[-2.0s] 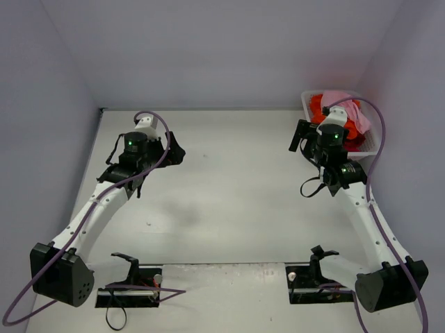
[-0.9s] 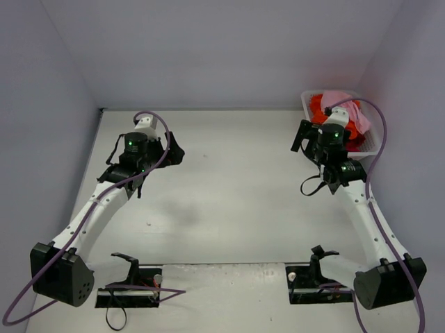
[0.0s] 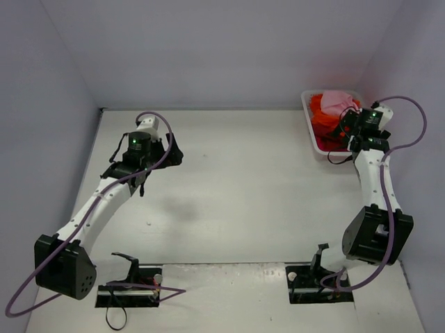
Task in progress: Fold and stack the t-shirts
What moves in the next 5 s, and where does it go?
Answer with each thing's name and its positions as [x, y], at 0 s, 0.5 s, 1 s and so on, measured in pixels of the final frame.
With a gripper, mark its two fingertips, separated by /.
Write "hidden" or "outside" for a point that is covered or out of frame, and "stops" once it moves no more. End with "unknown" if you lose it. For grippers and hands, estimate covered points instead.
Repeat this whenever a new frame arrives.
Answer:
robot's left gripper: [161, 157]/[182, 154] [163, 157]/[183, 154] [166, 158]/[185, 155] [169, 159]/[188, 156] [170, 158]/[189, 154] stops
robot's right gripper: [338, 134]/[359, 148] [333, 133]/[352, 147] [333, 116]/[351, 130] [332, 105]/[348, 119] [334, 103]/[350, 117] [334, 110]/[351, 123] [328, 105]/[345, 116] [329, 111]/[339, 116] [329, 104]/[329, 104] [309, 89]/[327, 95] [328, 93]/[346, 101]

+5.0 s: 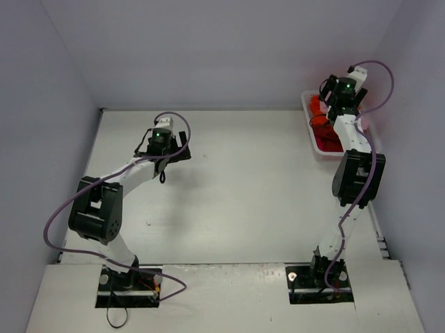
pink t-shirt: [343, 110] [343, 110] [343, 110] [341, 108] [325, 99] [313, 80] [295, 80] [262, 99] [262, 113] [249, 138] [242, 152]
robot's left gripper: [172, 154]/[190, 151] [172, 157]/[190, 154] [173, 157]/[190, 154] [173, 157]/[191, 154] [173, 157]/[191, 154] [171, 155]/[189, 152] [167, 150]/[185, 146] [166, 145]/[184, 141] [167, 143]/[183, 139] [169, 141]/[184, 137] [180, 135]/[193, 132]
robot's right gripper: [328, 93]/[346, 101] [334, 98]/[352, 106] [334, 106]/[346, 112] [337, 109]/[337, 109] [315, 95]/[315, 95] [312, 70]/[312, 70] [295, 68]/[296, 68] [286, 57]/[286, 58] [261, 83]/[261, 83] [241, 121]/[242, 121] [233, 132]/[233, 132]

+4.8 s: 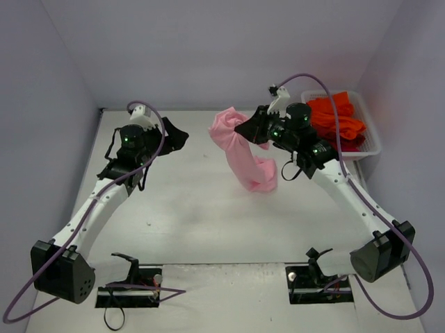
pink t-shirt: [242, 149] [241, 156] [230, 175] [223, 189] [226, 191] stops
robot's left gripper: [172, 138]/[187, 134] [194, 137]/[206, 136] [193, 138]/[206, 137] [183, 131]/[197, 130] [178, 134]/[193, 132] [183, 143]/[197, 141] [202, 155]/[213, 153] [222, 168]/[233, 168] [220, 172]/[231, 171] [218, 172]/[229, 170] [216, 171]/[227, 170]
robot's right gripper: [235, 128]/[236, 128] [232, 138]/[232, 138] [220, 159]/[220, 159] [186, 200]/[190, 198] [225, 160]/[246, 159] [242, 158]/[263, 161] [256, 152]/[276, 158] [255, 154]/[274, 160] [251, 155]/[268, 160] [249, 143]/[267, 148] [238, 146]/[255, 150]

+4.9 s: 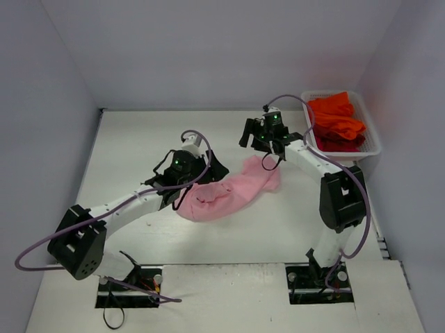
pink t-shirt: [227, 189] [227, 189] [227, 189] [227, 189] [227, 189] [231, 184] [234, 180] stops
robot's left gripper: [217, 172]/[228, 170] [214, 171]/[226, 170] [214, 171]/[225, 170] [212, 172]/[224, 171] [212, 172]/[223, 170] [211, 172]/[223, 171] [211, 176]/[222, 174] [216, 178]/[226, 176] [217, 169]/[228, 169] [216, 168]/[226, 168] [226, 177]/[236, 178]
robot's right gripper: [240, 143]/[257, 147] [244, 157]/[261, 161] [246, 157]/[261, 161] [248, 162]/[259, 164] [252, 163]/[256, 164] [254, 161]/[255, 162] [258, 141]/[259, 141] [260, 146]/[261, 146] [262, 148]/[263, 148] [265, 150]/[266, 150] [265, 150]/[266, 151]

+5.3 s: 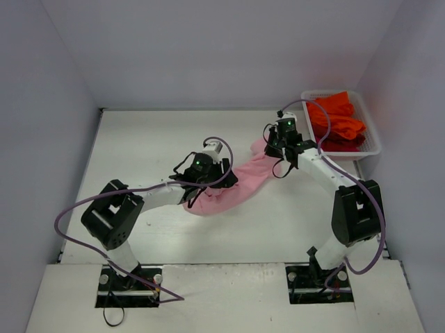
pink t-shirt: [234, 182] [234, 182] [234, 182] [234, 184] [234, 184] [231, 183] [229, 182] [223, 182] [212, 183] [201, 184] [207, 184]
robot's left gripper: [229, 179]/[238, 179] [230, 179]/[234, 179] [225, 182]/[234, 182] [230, 185]/[230, 185] [220, 178]/[220, 178] [204, 166]/[204, 166] [182, 160]/[182, 160] [160, 160]/[160, 160] [130, 158]/[130, 158] [121, 163]/[121, 163] [105, 167]/[105, 167]
robot's right gripper: [266, 150]/[266, 150] [267, 152]/[267, 153] [267, 153]/[267, 154] [269, 157]/[270, 157] [274, 155]/[275, 155] [276, 154]/[276, 154] [283, 150]/[283, 150] [290, 146]/[290, 146] [296, 137]/[296, 137] [299, 132]/[299, 132] [313, 130]/[313, 130]

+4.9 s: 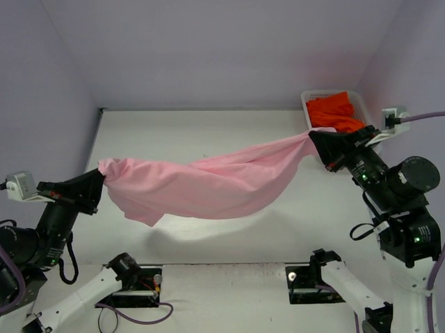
pink t-shirt: [207, 181] [208, 194] [211, 202] [206, 204] [198, 207] [204, 211] [207, 214] stops
robot's left gripper: [107, 166]/[107, 166] [125, 171]/[125, 171] [148, 176]/[148, 176] [149, 175]/[149, 175] [147, 175]/[147, 175] [140, 175]/[148, 174] [155, 176]/[164, 175] [165, 173]/[174, 171] [162, 179]/[170, 176] [160, 186]/[167, 182] [161, 190]/[169, 187]
robot's right gripper: [310, 129]/[310, 129] [300, 137]/[300, 137] [287, 150]/[287, 150] [275, 155]/[275, 155] [263, 159]/[263, 159] [264, 159]/[264, 159] [265, 168]/[265, 168] [267, 166]/[267, 166] stops

